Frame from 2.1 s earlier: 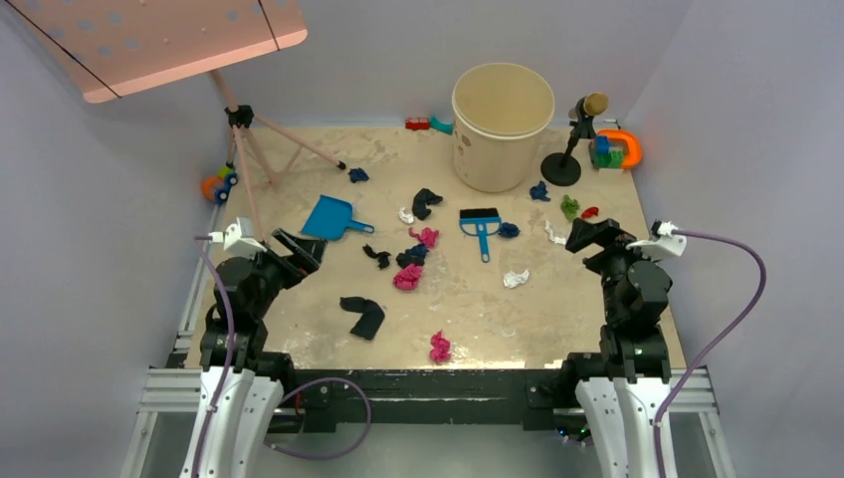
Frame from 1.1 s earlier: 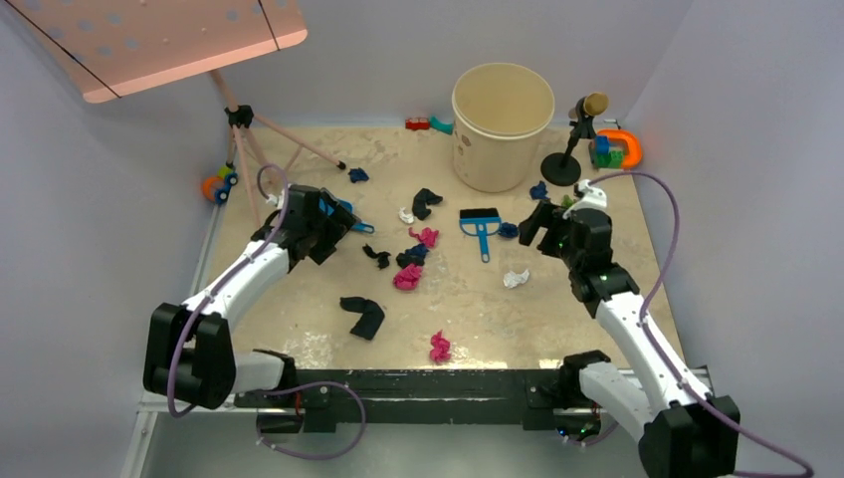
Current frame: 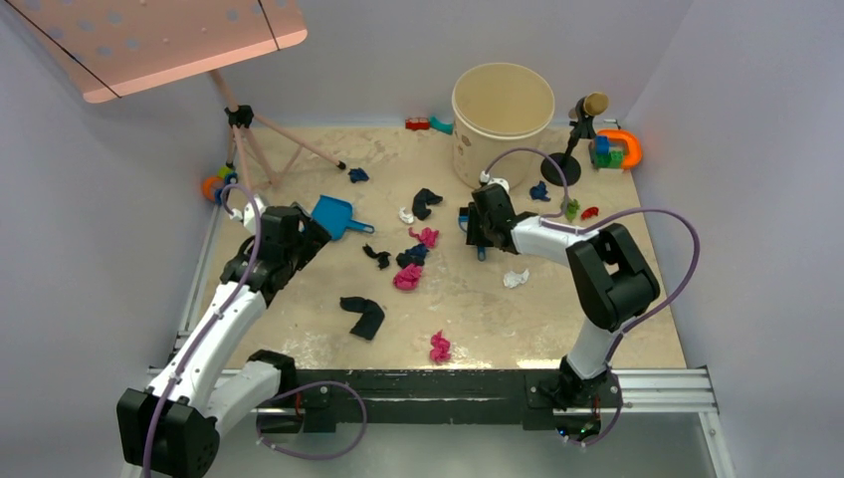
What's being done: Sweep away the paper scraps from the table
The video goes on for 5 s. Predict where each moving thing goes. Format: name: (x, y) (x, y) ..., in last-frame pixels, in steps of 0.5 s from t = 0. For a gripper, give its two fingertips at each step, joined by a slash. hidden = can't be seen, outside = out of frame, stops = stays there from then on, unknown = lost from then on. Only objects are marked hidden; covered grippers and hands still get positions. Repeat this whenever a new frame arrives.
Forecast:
blue hand brush: (479, 226) (475, 220) (454, 199) (422, 204) (426, 190) (425, 195) (424, 197) (424, 199) (436, 222) (456, 248) (460, 251)
robot's left gripper: (298, 260)/(325, 232) (303, 257)/(332, 232) (339, 244)/(365, 229) (364, 249)/(383, 244) (392, 230)/(410, 239) (402, 225)/(420, 236) (406, 226)/(420, 232) (405, 230)/(407, 231) (415, 253)/(416, 254) (422, 268)/(422, 269) (425, 258)/(428, 265)
robot's right gripper: (470, 238)/(484, 238) (478, 242)/(482, 242) (451, 221)/(455, 221) (420, 225)/(424, 226) (422, 208)/(425, 210) (420, 214)/(422, 217) (417, 218)/(419, 220) (429, 217)/(445, 237) (477, 217)/(502, 212) (462, 253)/(467, 235) (465, 251)/(465, 251)

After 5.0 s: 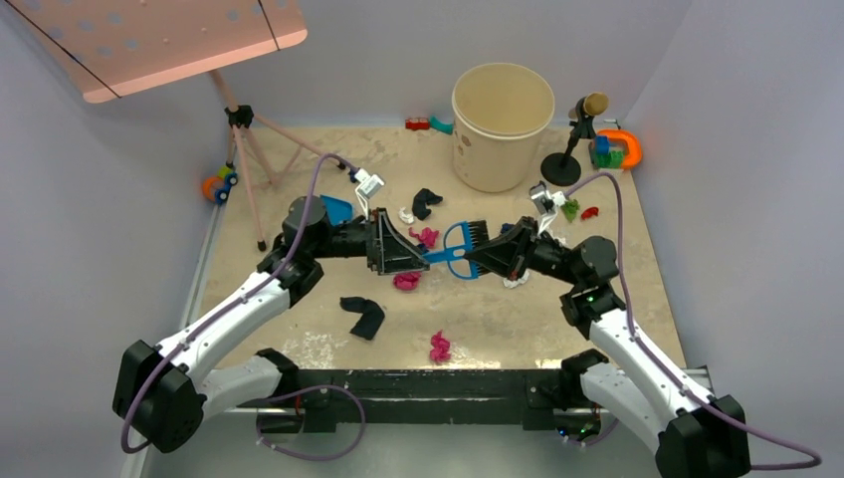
blue hand brush: (460, 251) (466, 243) (462, 239) (404, 202) (339, 213) hidden hidden hidden (290, 234) (332, 181) (363, 167)
blue dustpan: (332, 219) (332, 219) (332, 219) (332, 219) (332, 219) (332, 219) (336, 222) (358, 216) (408, 193) (461, 209) (479, 213)
robot's left gripper: (426, 257)/(429, 263) (432, 246)/(434, 247) (431, 238)/(432, 238) (381, 208)/(382, 207) (298, 234)/(301, 234) (252, 246)/(255, 245) (251, 246)/(254, 245) (257, 244)/(260, 243) (284, 230)/(287, 229) (325, 160)/(328, 160) (353, 163)/(355, 164)
robot's right gripper: (465, 252)/(465, 252) (470, 242)/(470, 242) (463, 240)/(463, 240) (446, 234)/(461, 225) (388, 218)/(412, 198) (356, 224)/(369, 201) (354, 234)/(359, 227) (376, 232)/(379, 228) (425, 226)/(430, 223) (471, 239)/(477, 238) (485, 248)/(491, 247)

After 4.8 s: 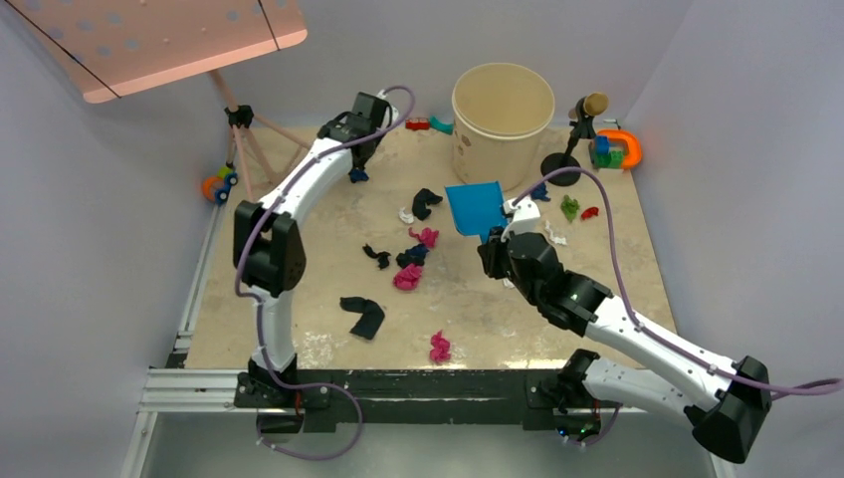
blue hand brush: (360, 160) (368, 181) (406, 211) (418, 213) (425, 214) (397, 239) (362, 279) (366, 288) (383, 263) (357, 254) (375, 267)
blue dustpan: (477, 213) (484, 215) (491, 213) (498, 211) (505, 209) stops
small dark blue paper scrap: (359, 174) hidden (421, 222) (421, 222) (426, 226) (435, 234) stops
curved black paper scrap: (425, 202) (425, 202) (438, 203) (444, 212) (452, 223) (458, 232) stops
small white paper scrap: (406, 215) (406, 215) (417, 236) (417, 236) (421, 240) (431, 247) stops
twisted pink paper scrap: (425, 238) (425, 238) (427, 242) (427, 242) (431, 247) (438, 257) stops
large black paper scrap: (364, 316) (364, 316) (364, 316) (364, 316) (364, 316) (364, 316) (364, 316) (375, 306) (384, 286) stops
robot's left gripper: (345, 156)/(347, 157) (369, 177)/(370, 178) (405, 202)/(407, 203) (414, 175)/(416, 177) (437, 214)/(438, 216) (360, 186)/(363, 187) (333, 267)/(336, 267) (367, 285)/(370, 284) (375, 248)/(378, 247) (357, 241)/(360, 241) (378, 256)/(381, 256)
robot's right gripper: (481, 247)/(487, 246) (487, 250)/(493, 249) (491, 247)/(497, 246) (496, 247)/(502, 247) (501, 244)/(507, 243) (501, 243)/(507, 243) (498, 246)/(504, 246) (500, 252)/(507, 252) (506, 249)/(513, 249) stops

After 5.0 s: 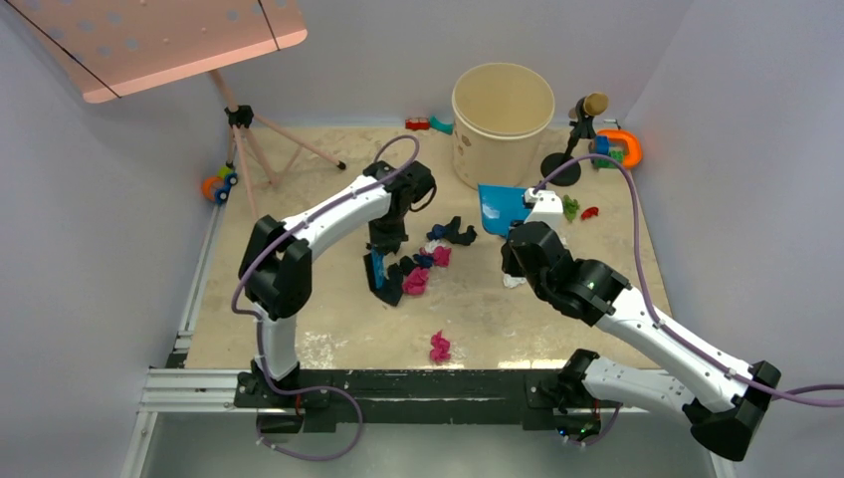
blue hand brush: (377, 268) (389, 259) (429, 314) (441, 342) (431, 314) (463, 281) (479, 276) (446, 260) (467, 238) (499, 234) (478, 229)
blue dustpan: (505, 214) (504, 214) (502, 215) (503, 214) (506, 214) (525, 205) (545, 200) (556, 202) stops
round pink paper scrap: (415, 281) (419, 283) (420, 283) hidden hidden (394, 269) (390, 266) stops
crumpled pink paper scrap: (439, 347) (439, 347) (439, 347) (439, 347) hidden (403, 278) stops
crumpled white paper scrap: (516, 279) (516, 279) (516, 279) (516, 279) (516, 279) (516, 279) (492, 280) (449, 282) (438, 283) stops
round dark blue paper scrap: hidden hidden hidden hidden hidden (508, 230) (508, 230) (508, 230) (507, 230) (502, 231) (450, 238)
robot's left gripper: (382, 253)/(384, 253) (384, 245)/(386, 244) (414, 294)/(415, 295) (436, 329)/(437, 331) (428, 298)/(430, 300) (442, 273)/(443, 274) (517, 260)/(519, 260) (457, 250)/(460, 249) (468, 228)/(470, 228) (509, 223)/(511, 223) (425, 235)/(427, 234)
robot's right gripper: (506, 248)/(513, 248) (506, 248)/(512, 248) (503, 249)/(510, 249) (506, 248)/(512, 248) (507, 248)/(513, 248) (522, 244)/(529, 244) (549, 237)/(556, 240) stops

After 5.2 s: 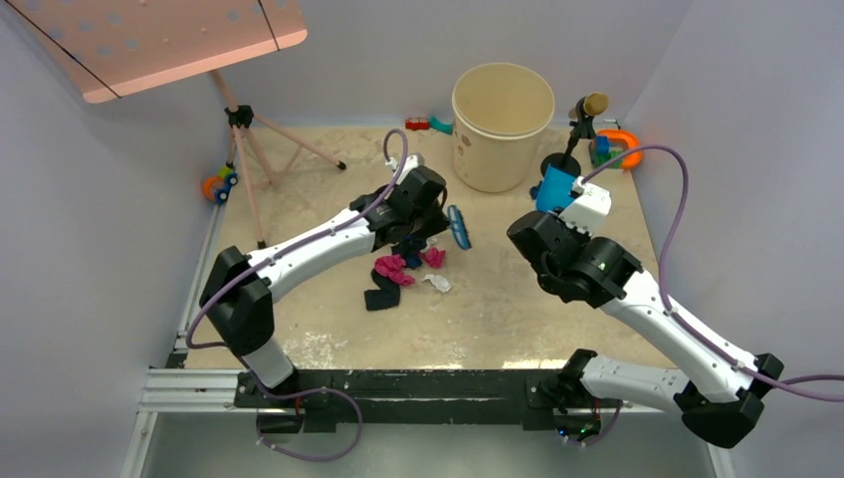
blue hand brush: (458, 227) (525, 226) (498, 239) (449, 244) (461, 242) (472, 240) (469, 236) (530, 218) (538, 208) (488, 224) (488, 217)
blue dustpan: (558, 197) (561, 196) (556, 199) (563, 198) (578, 193) (568, 199) (561, 199) (597, 176) (607, 182) stops
thin white paper scrap: hidden hidden (480, 240) (480, 240) (479, 242) (477, 243) hidden (446, 247) stops
jagged dark blue paper scrap: (539, 191) (539, 191) (539, 191) (539, 191) (539, 191) (538, 192) (532, 195) (526, 199) hidden hidden (454, 234)
green paper scrap: hidden hidden hidden hidden hidden (559, 216) (538, 229) (532, 227) (528, 229) (489, 246) (458, 261)
red paper scrap: hidden hidden (589, 213) hidden hidden (589, 213) hidden (538, 240) stops
robot's left gripper: (446, 225)/(449, 224) (539, 225)/(541, 224) (495, 237)/(497, 236) (426, 246)/(428, 245) (462, 233)/(464, 232) (459, 240)/(461, 239) (447, 223)/(449, 221) (522, 218)/(523, 217) (527, 205)/(529, 204) (481, 221)/(483, 220) (473, 213)/(476, 212)
robot's right gripper: (550, 236)/(557, 239) (554, 237)/(560, 240) (552, 238)/(558, 241) (557, 225)/(562, 228) (584, 214)/(589, 217) (570, 216)/(575, 218) (535, 230)/(540, 232) (592, 212)/(597, 216) (597, 216)/(602, 220) stops

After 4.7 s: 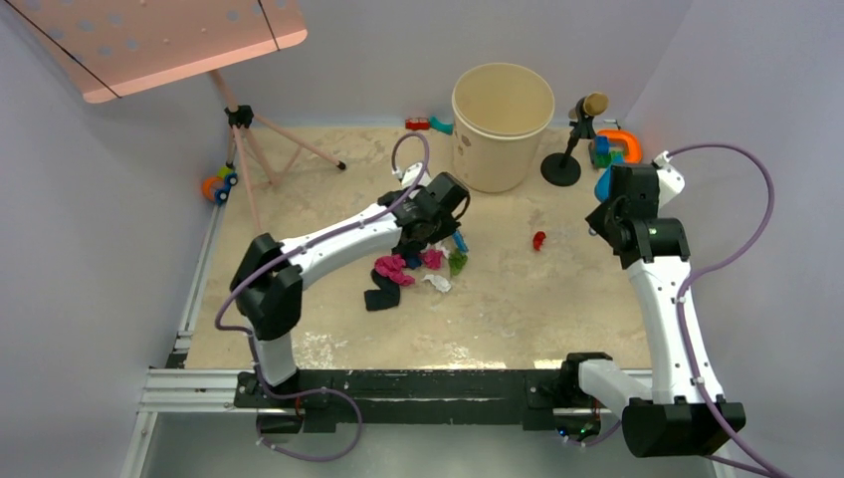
blue hand brush: (456, 235) (513, 226) (515, 242) (459, 227) (458, 215) (489, 232) (453, 234) (439, 205) (416, 169) (412, 198) (419, 217)
blue dustpan: (611, 188) (613, 181) (613, 178) (587, 183) (551, 195) (549, 206) (547, 209) (526, 216) (480, 256) (459, 297) (447, 304)
small dark blue paper scrap: hidden hidden hidden (411, 233) (411, 232) (411, 232) (409, 232) (391, 234) stops
curved black paper scrap: hidden hidden hidden (405, 244) (405, 244) (405, 244) (404, 244) (387, 248) stops
small white paper scrap: hidden (434, 243) (434, 243) (434, 243) (434, 243) (434, 243) (430, 242) (414, 240) stops
twisted pink paper scrap: (433, 257) (433, 257) (433, 257) (433, 257) (433, 257) (433, 257) (431, 257) (416, 260) stops
navy and black paper scrap: (410, 256) (410, 256) (410, 256) (410, 256) (410, 256) (410, 256) (410, 256) (394, 259) stops
small black paper scrap: hidden hidden hidden (384, 236) (384, 236) (384, 236) (384, 236) (368, 241) stops
thin white paper scrap: (443, 247) (443, 247) (443, 247) (443, 247) (443, 247) (443, 247) (441, 247) (423, 247) stops
jagged dark blue paper scrap: hidden (454, 234) hidden (451, 233) (448, 232) (448, 232) (435, 232) (415, 230) stops
green paper scrap: (458, 261) (458, 261) (458, 261) (458, 261) (458, 261) (458, 261) (454, 263) (436, 262) (435, 261) (435, 261) hidden
red paper scrap: (538, 240) (538, 240) (538, 240) hidden (473, 238) (473, 238) (446, 238) (428, 233) stops
robot's left gripper: (447, 229)/(449, 228) (514, 219)/(516, 218) (517, 241)/(519, 240) (448, 219)/(450, 219) (437, 189)/(439, 189) (489, 217)/(491, 217) (447, 221)/(450, 220) (432, 201)/(434, 201) (416, 158)/(418, 160) (413, 185)/(415, 186) (424, 212)/(425, 214)
robot's right gripper: (600, 217)/(605, 222) (605, 216)/(610, 220) (602, 212)/(607, 217) (584, 216)/(590, 219) (539, 235)/(545, 236) (547, 239)/(553, 240) (546, 240)/(552, 241) (531, 245)/(538, 246) (497, 281)/(503, 279) (482, 325)/(487, 323) (467, 322)/(472, 319)

